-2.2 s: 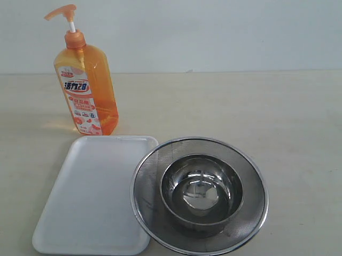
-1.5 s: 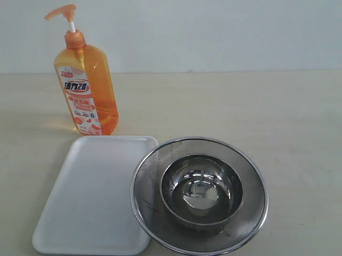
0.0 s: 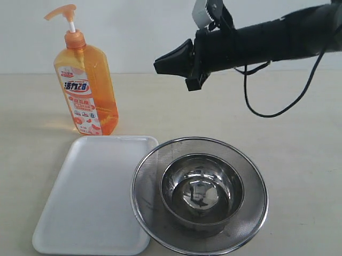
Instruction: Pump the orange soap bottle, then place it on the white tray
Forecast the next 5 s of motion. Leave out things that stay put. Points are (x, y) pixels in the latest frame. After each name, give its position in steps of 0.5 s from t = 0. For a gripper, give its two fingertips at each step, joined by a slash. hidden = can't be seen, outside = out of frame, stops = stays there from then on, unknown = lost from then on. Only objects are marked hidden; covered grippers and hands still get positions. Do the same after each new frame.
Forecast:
orange soap pump bottle: (85, 83) (85, 83) (85, 83) (85, 83) (85, 83) (85, 83) (85, 83) (86, 82) (88, 81) (93, 76) (112, 55)
robot's right gripper: (155, 67)/(155, 67) (141, 81)/(141, 81) (119, 82)/(119, 82) (111, 92)/(133, 75) (98, 104)/(120, 76) (84, 92)/(108, 63) (69, 91)/(94, 67) (70, 96)/(93, 72) (74, 91)/(89, 75) (82, 82)/(98, 65) (103, 42)/(117, 20)

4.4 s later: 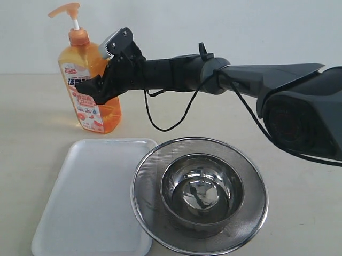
orange soap pump bottle: (89, 81) (108, 60) (132, 44) (171, 43) (220, 22) (279, 10) (308, 29) (331, 32) (337, 39) (341, 74) (333, 97)
robot's right gripper: (79, 87)/(95, 71) (101, 34)/(117, 13) (123, 48)/(136, 27) (149, 47)/(165, 30) (208, 12)/(223, 5) outside (288, 30)/(310, 14) (319, 17)/outside outside outside outside

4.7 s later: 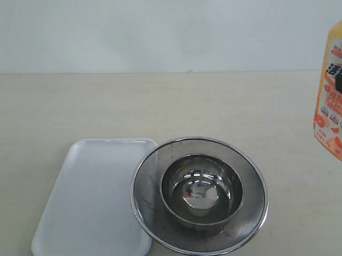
orange soap pump bottle: (341, 91) (327, 101) (311, 112) (296, 121) (280, 126) (274, 131) (274, 132) (271, 127) (270, 129) (264, 131) (264, 133)
robot's left gripper: outside outside outside outside outside outside outside outside outside (40, 92)/(42, 93) (52, 45)/(54, 46)
robot's right gripper: (338, 78)/outside outside (301, 124)/(333, 106) (265, 131)/(289, 104) (257, 136)/(278, 106) (255, 139)/(276, 109) (256, 138)/(279, 110) (252, 135)/(275, 108) (245, 138)/(267, 112) (245, 138)/(267, 112) (246, 147)/(265, 117)

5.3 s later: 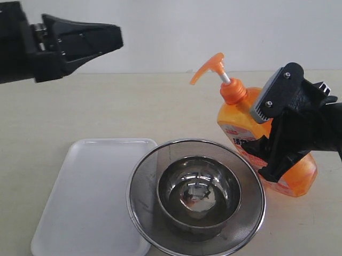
orange soap pump bottle: (265, 134) (262, 138) (262, 142) (262, 142) (263, 143) (266, 144) (268, 146) (271, 145) (274, 123) (279, 94) (284, 69)
metal mesh strainer: (196, 199) (193, 203) (190, 206) stops
small steel bowl: (199, 194) (196, 199) (193, 204) stops
robot's left gripper: (120, 37)/(121, 37) (194, 27)/(196, 28) (201, 43)/(203, 44) (205, 59)/(207, 60) (208, 51)/(210, 51) (210, 63)/(211, 64) (206, 75)/(208, 76) (206, 77)/(208, 78) (203, 32)/(205, 34) (198, 10)/(200, 11) (180, 71)/(182, 72)
robot's right gripper: (246, 147)/(264, 117) (248, 156)/(265, 125) (245, 158)/(261, 126) (245, 158)/(261, 126) (245, 158)/(261, 126) (245, 157)/(262, 125) (248, 158)/(265, 126) (250, 159)/(266, 126) (255, 145)/(277, 116) (254, 87)/(285, 64) (258, 45)/(292, 22)

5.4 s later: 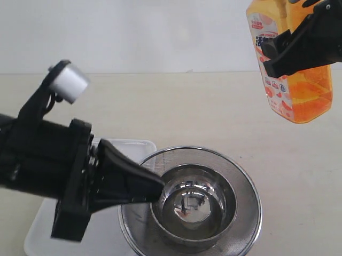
orange soap pump bottle: (289, 49) (289, 49) (289, 49) (289, 49) (298, 51) (323, 54) (341, 67) (341, 115) (330, 136) (313, 135) (301, 132)
metal mesh strainer: (190, 206) (190, 206) (190, 206) (192, 204) (197, 198) (200, 191) (204, 185) stops
small steel bowl: (193, 204) (193, 204) (193, 204) (194, 201) (198, 195) (202, 187) (206, 181) stops
robot's left gripper: (163, 185)/(164, 187) outside outside outside (164, 253)/(166, 255) (163, 233)/(164, 236) (152, 195)/(154, 198) (134, 166)/(136, 169) (146, 130)/(148, 133) (167, 116)/(169, 118) (215, 31)/(217, 33)
robot's right gripper: (264, 45)/(300, 22) (264, 45)/(300, 22) (264, 45)/(300, 22) (264, 45)/(300, 22) (264, 45)/(300, 22) (267, 45)/(303, 22) (324, 54)/outside outside (311, 141)/outside (278, 132)/(311, 106) (267, 133)/(298, 107)

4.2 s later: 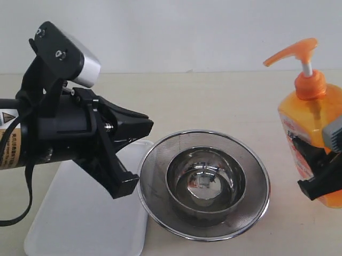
orange soap pump bottle: (320, 137) (308, 133) (297, 130) (287, 128) (283, 129) (282, 133) stops
robot's left gripper: (148, 124)/(150, 127) (185, 90)/(187, 92) (218, 34)/(220, 36) outside/(234, 2) (234, 1)/(236, 3) (250, 16)/(253, 19) (265, 35)/(267, 38) (258, 37)/(260, 39) (258, 41)/(260, 43) (253, 48)/(256, 50) (253, 49)/(255, 51)
robot's right gripper: (297, 140)/(335, 115) (273, 130)/(305, 104) (266, 133)/(297, 107) (265, 134)/(296, 108) (262, 138)/(292, 114) (260, 137)/(289, 113) (259, 140)/(289, 115) stops

